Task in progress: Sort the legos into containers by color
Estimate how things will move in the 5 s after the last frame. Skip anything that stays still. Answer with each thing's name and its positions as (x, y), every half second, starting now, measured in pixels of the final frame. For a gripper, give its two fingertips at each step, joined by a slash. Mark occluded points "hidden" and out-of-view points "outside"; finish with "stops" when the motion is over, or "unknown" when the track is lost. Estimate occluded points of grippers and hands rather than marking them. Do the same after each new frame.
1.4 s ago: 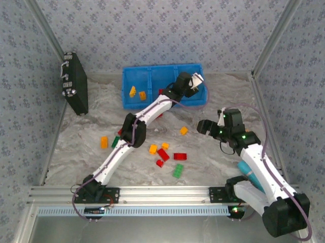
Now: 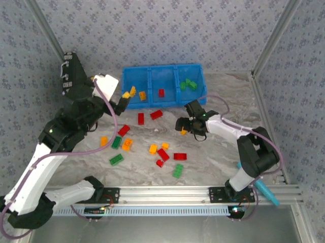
small orange brick: (183, 131) (184, 131) (184, 131) (186, 130) (176, 100) (149, 91) (143, 94) (143, 100) stops
robot's left gripper: (104, 80)/(126, 93) (91, 97)/(114, 110) (87, 103)/(109, 115) (84, 105)/(107, 117) (82, 111)/(105, 123) (89, 119)/(109, 130) (95, 125)/(114, 136) (106, 132)/(124, 134) (114, 150)/(130, 149) (120, 145)/(136, 145) (127, 144)/(139, 145)
robot's right gripper: (179, 127)/(194, 131) (177, 127)/(190, 130) (183, 129)/(191, 131) (185, 128)/(191, 129) (174, 98)/(180, 99) (143, 85)/(149, 84) (134, 90)/(142, 88) (134, 93)/(146, 88) (164, 105)/(179, 100) (178, 117)/(194, 112) (182, 120)/(199, 116)

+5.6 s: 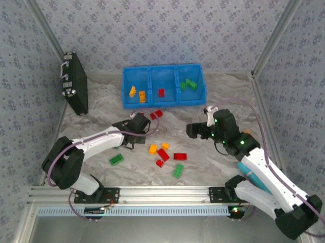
small orange brick: (165, 146) (165, 146) (165, 146) (165, 146) (165, 146) (165, 146) hidden hidden hidden hidden (140, 80)
robot's left gripper: (135, 136)/(141, 137) (141, 91)/(146, 91) (137, 86)/(143, 86) (135, 85)/(144, 84) (117, 62)/(129, 62) (91, 79)/(107, 79) (82, 98)/(100, 99) (86, 121)/(104, 125) (90, 130)/(108, 133) (90, 133)/(109, 132) (93, 142)/(111, 135)
robot's right gripper: (188, 126)/(205, 124) (188, 146)/(203, 146) (178, 143)/(193, 143) (165, 141)/(180, 141) (158, 143)/(171, 144) (164, 146)/(174, 146) (168, 140)/(173, 140) (151, 91)/(156, 90) (140, 93)/(145, 91) (138, 90)/(147, 86) (151, 98)/(162, 93)

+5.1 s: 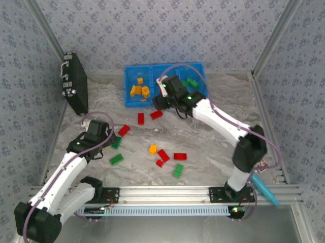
long orange brick: (104, 142) hidden hidden hidden hidden hidden hidden (143, 94) stops
dark green brick: (116, 142) (116, 142) (119, 143) (123, 144) stops
robot's left gripper: (92, 142)/(110, 135) (95, 143)/(111, 135) (97, 147)/(110, 141) (102, 145)/(110, 141) (104, 139)/(109, 137) (116, 101)/(121, 99) (135, 91)/(140, 89) (140, 90)/(146, 88) (139, 87)/(146, 85) (117, 70)/(127, 69) (90, 107)/(104, 107)
robot's right gripper: (156, 101)/(167, 96) (177, 120)/(189, 115) (182, 120)/(194, 116) (186, 119)/(198, 116) (183, 123)/(195, 120) (159, 141)/(170, 139) (144, 147)/(155, 142) (147, 149)/(158, 143) (148, 150)/(160, 145) (150, 150)/(159, 147) (149, 146)/(155, 143)

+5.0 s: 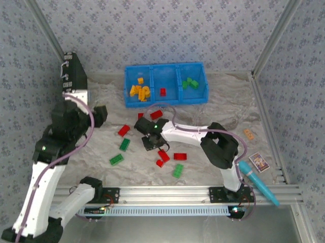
dark green brick: (124, 145) (124, 145) (124, 145) (124, 145) (124, 145) (124, 145) (124, 145) hidden hidden hidden (197, 90)
robot's left gripper: (90, 106)/(104, 106) (93, 131)/(106, 130) (104, 144)/(116, 141) (111, 151)/(121, 146) (115, 141)/(126, 140) (118, 143)/(129, 144) (123, 146)/(132, 147) (135, 142)/(139, 144) (171, 105)/(176, 105) (188, 89)/(194, 90) (188, 87)/(196, 89)
robot's right gripper: (150, 146)/(155, 144) (143, 110)/(149, 108) (141, 95)/(146, 93) (136, 92)/(146, 89) (138, 87)/(149, 83) (158, 85)/(171, 81) (173, 86)/(186, 83) (191, 94)/(205, 92) (212, 113)/(226, 114) (211, 132)/(224, 135) (206, 141)/(218, 145)

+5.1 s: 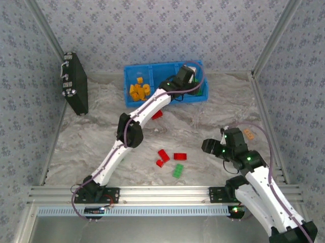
long red brick: (180, 156) (180, 156) (180, 156) (179, 156) (179, 156) hidden hidden hidden (163, 88) (164, 90) (164, 91)
robot's left gripper: (188, 85)/(196, 87) (178, 61)/(190, 65) (126, 84)/(140, 89) (87, 99)/(108, 104) (84, 104)/(106, 111) (87, 105)/(109, 112) (85, 106)/(107, 112) (93, 118)/(112, 121) (100, 129)/(119, 129) (106, 128)/(124, 128) (114, 124)/(129, 126)
robot's right gripper: (204, 145)/(215, 149) (188, 155)/(202, 158) (176, 153)/(192, 154) (173, 155)/(190, 156) (176, 156)/(188, 157) (182, 143)/(192, 144) (170, 86)/(181, 87) (160, 85)/(170, 84) (160, 80)/(171, 80) (157, 79)/(169, 79) (162, 69)/(177, 66)

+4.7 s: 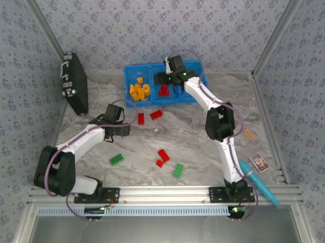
long red brick: (124, 131) (124, 131) (124, 131) (127, 132) (127, 132) hidden hidden (166, 95) stops
long red brick: (164, 155) (164, 155) (164, 155) (164, 155) (164, 155) (164, 155) (164, 155) (164, 155) hidden (164, 156) (166, 149)
robot's left gripper: (108, 127)/(125, 128) (118, 122)/(131, 124) (120, 129)/(131, 131) (125, 130)/(131, 131) (127, 125)/(132, 127) (148, 85)/(153, 86) (164, 85)/(168, 87) (162, 88)/(168, 90) (161, 86)/(169, 88) (139, 68)/(151, 72) (94, 100)/(111, 102)
robot's right gripper: (157, 79)/(169, 79) (175, 71)/(191, 68) (195, 80)/(213, 79) (205, 83)/(224, 82) (194, 120)/(209, 120) (181, 148)/(195, 146) (174, 152)/(187, 148) (166, 154)/(179, 149) (159, 154)/(172, 148) (158, 155)/(170, 149) (163, 153)/(168, 150)

